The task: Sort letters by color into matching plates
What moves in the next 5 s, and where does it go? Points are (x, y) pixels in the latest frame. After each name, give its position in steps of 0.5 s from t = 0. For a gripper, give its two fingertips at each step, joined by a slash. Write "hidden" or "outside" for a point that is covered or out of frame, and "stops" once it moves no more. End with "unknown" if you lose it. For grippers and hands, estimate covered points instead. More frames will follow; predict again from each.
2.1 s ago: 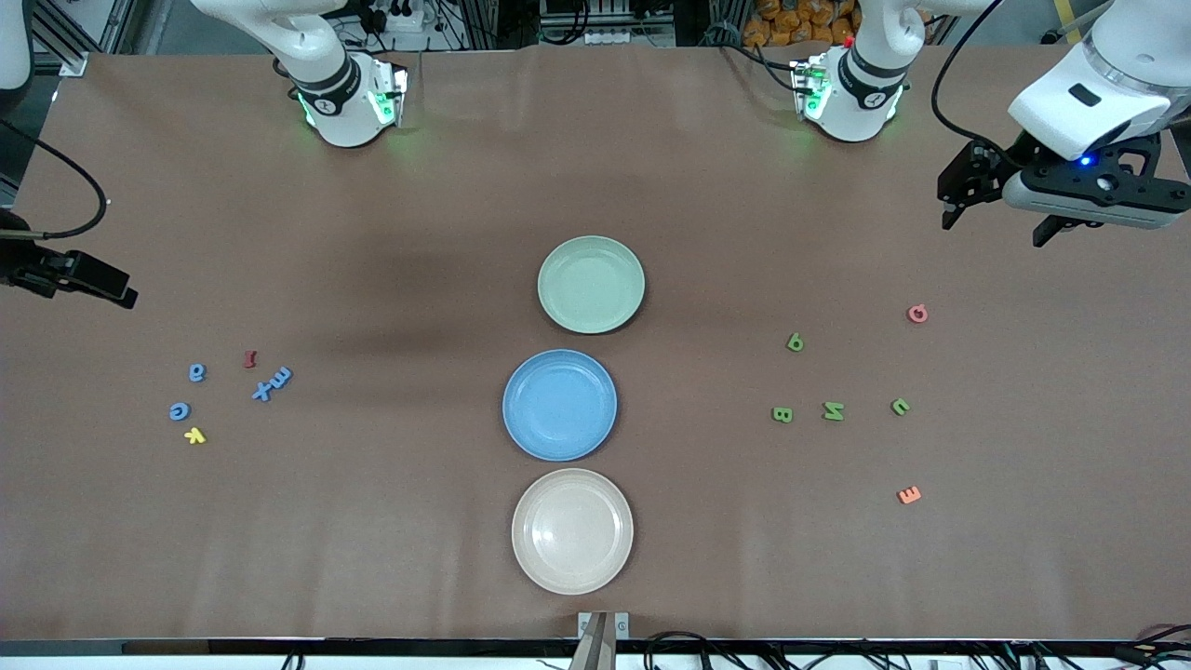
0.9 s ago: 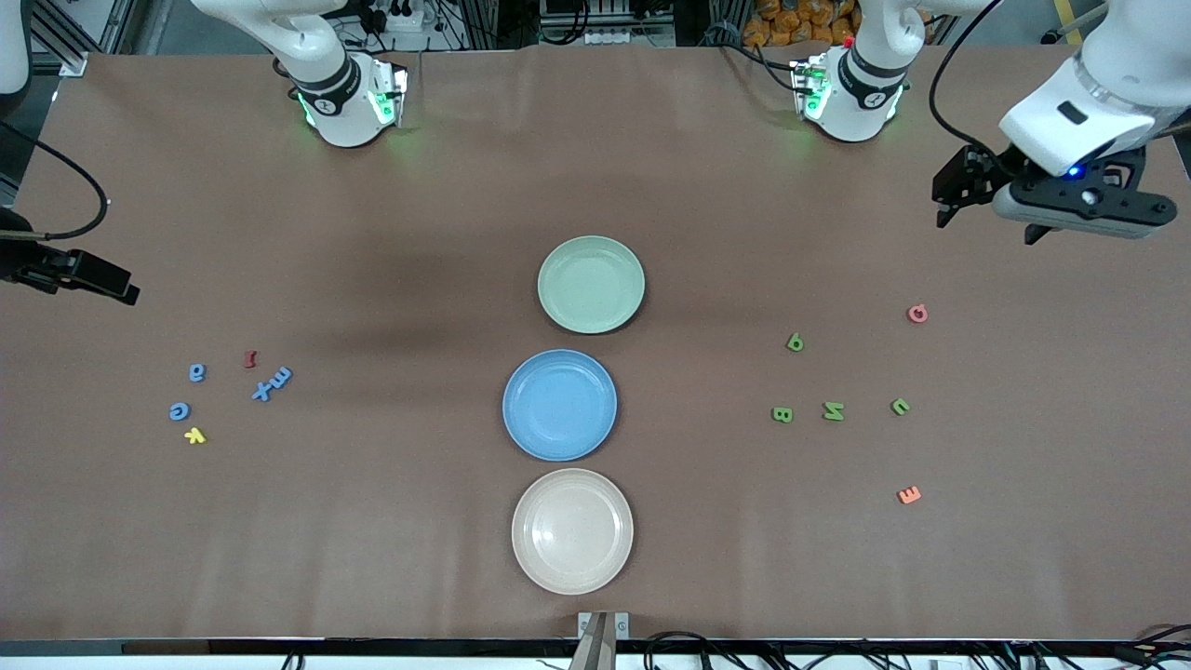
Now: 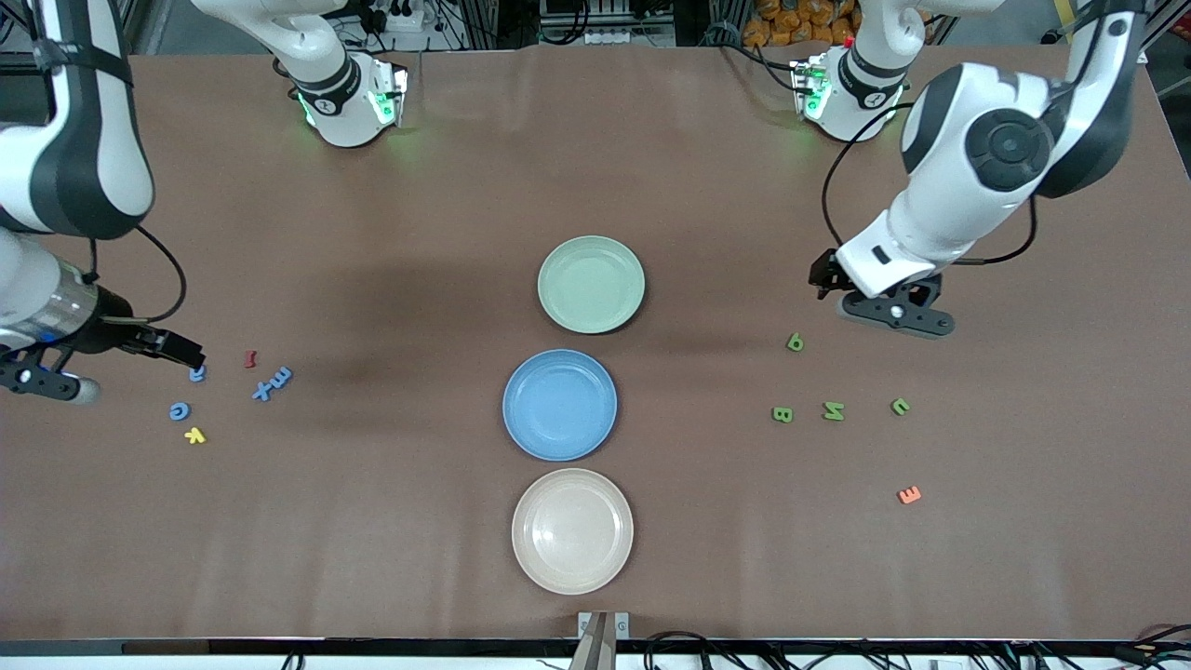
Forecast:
robot's left gripper: (822, 295)/(884, 309) (781, 300)/(832, 323) (777, 317)/(823, 342) (780, 324)/(824, 348) (778, 328)/(820, 351) (776, 330)/(815, 351) (781, 339)/(794, 344) (775, 342)/(789, 347) (737, 352)/(751, 355) (678, 333)/(693, 334) (615, 288)/(629, 288)
robot's right gripper: (139, 347)/(197, 362) (189, 361)/(238, 375) (216, 384)/(262, 397) (228, 393)/(273, 402) (215, 387)/(261, 393) (224, 392)/(270, 396) (228, 393)/(273, 397) (233, 390)/(272, 392) (239, 390)/(268, 392) (246, 393)/(267, 394) (252, 395)/(267, 395)

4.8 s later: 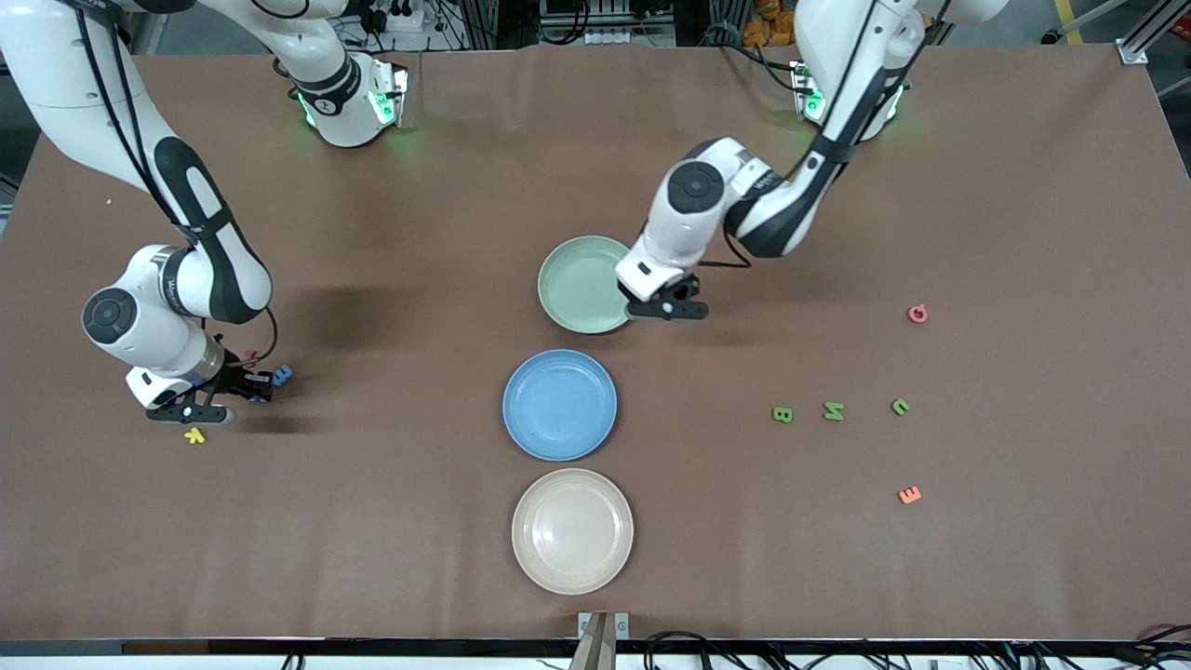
blue letter X: (259, 393) (250, 396) hidden hidden hidden hidden (547, 404) stops
robot's left gripper: (642, 306)/(656, 306) (589, 280)/(603, 280) (583, 284)/(598, 285) (574, 289)/(618, 289) (621, 333)/(669, 326) (692, 376)/(742, 369) (738, 395)/(789, 394) (762, 403)/(813, 410) (760, 408)/(809, 418) (758, 409)/(801, 416) (758, 410)/(776, 412)
robot's right gripper: (251, 394)/(267, 395) (244, 397)/(260, 398) (290, 409)/(305, 411) (395, 410)/(410, 415) (497, 400)/(510, 408) (534, 393)/(546, 403) (516, 384)/(552, 409) (393, 395)/(434, 421) (279, 397)/(312, 433) (240, 385)/(265, 424) (248, 372)/(270, 410)

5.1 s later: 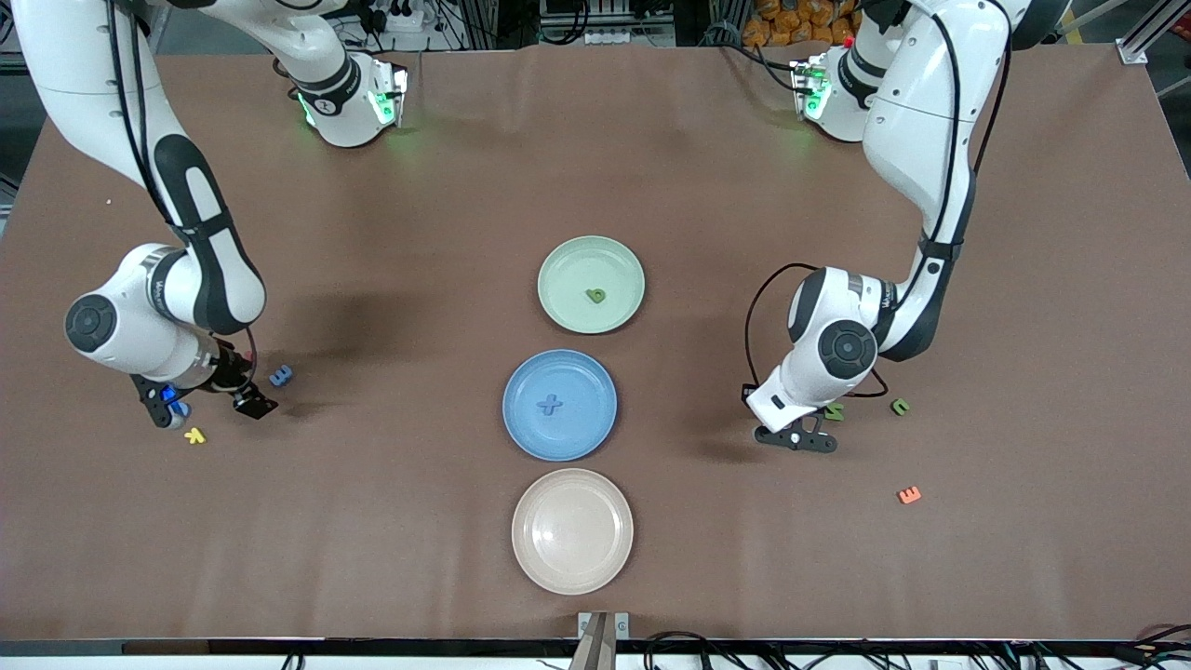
blue letter E: (281, 376) (281, 376) (281, 376) (281, 376) (296, 396) (360, 403) hidden hidden hidden (553, 383) (553, 383)
robot's left gripper: (758, 410)/(776, 412) (747, 406)/(765, 408) (689, 359)/(708, 358) (618, 297)/(636, 296) (599, 282)/(618, 280) (597, 305)/(645, 297) (699, 381)/(749, 371) (763, 412)/(808, 389) (811, 416)/(859, 400) (868, 431)/(913, 411) (904, 442)/(939, 414)
robot's right gripper: (249, 369)/(271, 406) (258, 357)/(279, 392) (271, 363)/(289, 390) (278, 371)/(285, 380) (293, 391)/(303, 397) (348, 403)/(362, 403) (456, 404)/(470, 400) (528, 395)/(541, 390) (515, 395)/(554, 378) (417, 418)/(466, 397) (309, 432)/(359, 412)

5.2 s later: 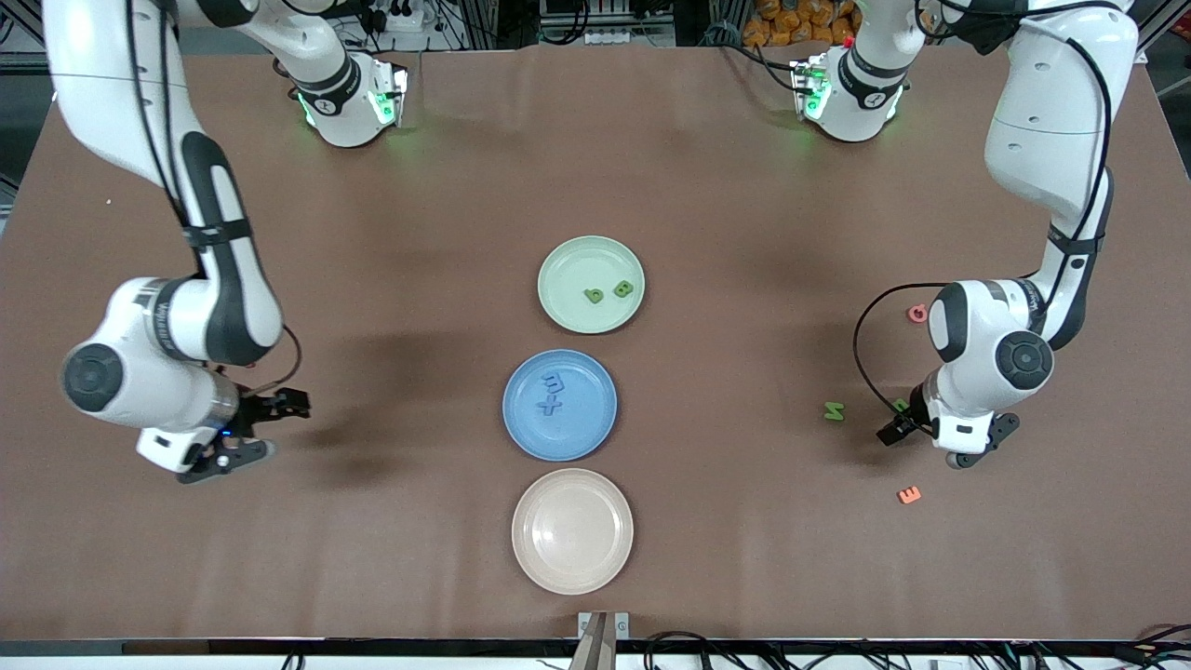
green letter U: (899, 406) (899, 406) hidden hidden hidden hidden hidden hidden hidden hidden (610, 259)
robot's left gripper: (885, 436)/(919, 407) (879, 433)/(913, 404) (879, 430)/(912, 401) (886, 423)/(906, 405) (889, 418)/(901, 407) (870, 425)/(883, 414) (771, 395)/(784, 384) (664, 340)/(677, 330) (614, 286)/(628, 276) (609, 285)/(643, 263) (661, 352)/(700, 322)
robot's right gripper: (253, 431)/(304, 412) (185, 408)/(235, 388) (156, 373)/(204, 356) (156, 361)/(203, 350) (169, 366)/(216, 360) stops

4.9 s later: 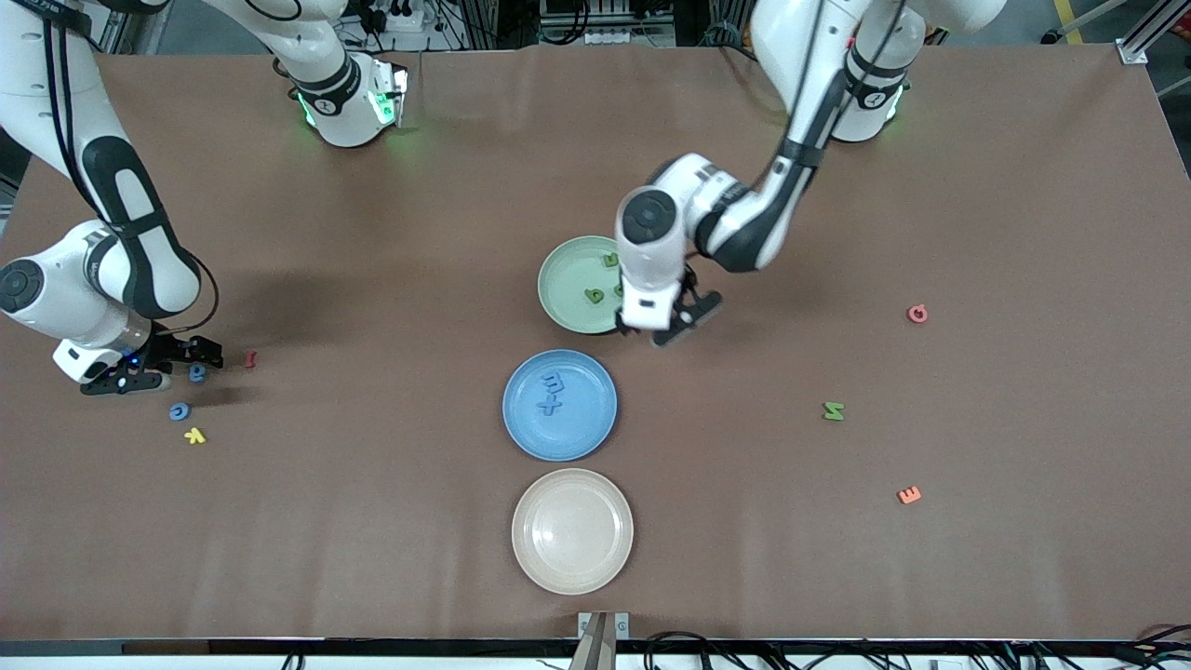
blue lowercase letter g: (197, 372) (197, 372) (197, 373) (195, 380) (211, 402) (304, 408) (398, 413) (493, 405) (528, 397) stops
robot's left gripper: (637, 329)/(676, 300) (740, 399)/(776, 364) (798, 435)/(812, 387) (828, 459)/(825, 407) (832, 444)/(837, 396) (838, 443)/(846, 396) (828, 446)/(836, 399) (826, 441)/(834, 396) (825, 442)/(833, 396) (829, 444)/(837, 399) (830, 440)/(835, 413)
robot's right gripper: (172, 368)/(218, 363) (177, 368)/(218, 363) (191, 369)/(208, 367) (190, 375)/(204, 374) (202, 397)/(216, 395) (268, 408)/(281, 409) (400, 404)/(413, 407) (503, 396)/(516, 400) (528, 390)/(548, 396) (476, 397)/(525, 404) (383, 426)/(436, 430)

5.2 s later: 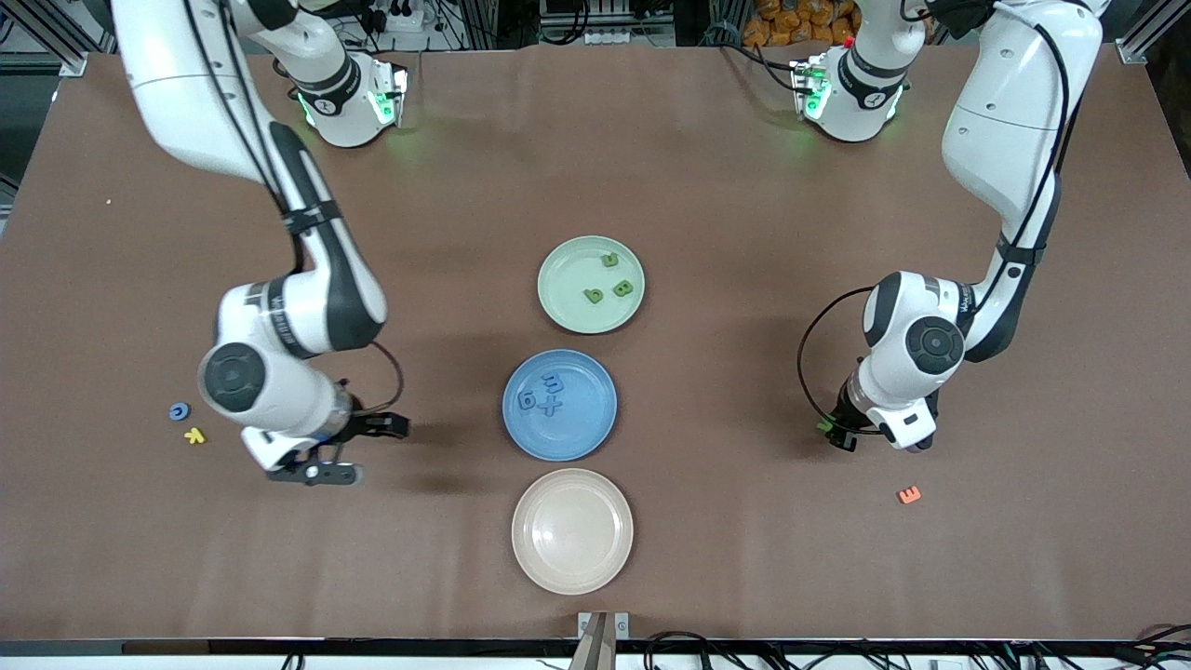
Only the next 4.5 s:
green letter N: (826, 424) (816, 430) (808, 435) hidden hidden hidden hidden hidden hidden (614, 292)
robot's left gripper: (831, 437)/(835, 419) (833, 441)/(836, 425) (801, 446)/(806, 429) (737, 406)/(744, 390) (668, 349)/(675, 333) (620, 306)/(628, 291) (608, 294)/(616, 280) (606, 295)/(614, 281) (607, 309)/(624, 278) (624, 339)/(650, 302)
robot's right gripper: (345, 431)/(398, 433) (228, 440)/(282, 433) (131, 427)/(184, 412) (117, 419)/(168, 404) (143, 419)/(193, 405) (147, 418)/(197, 404) (153, 417)/(202, 403) (166, 416)/(197, 407) stops

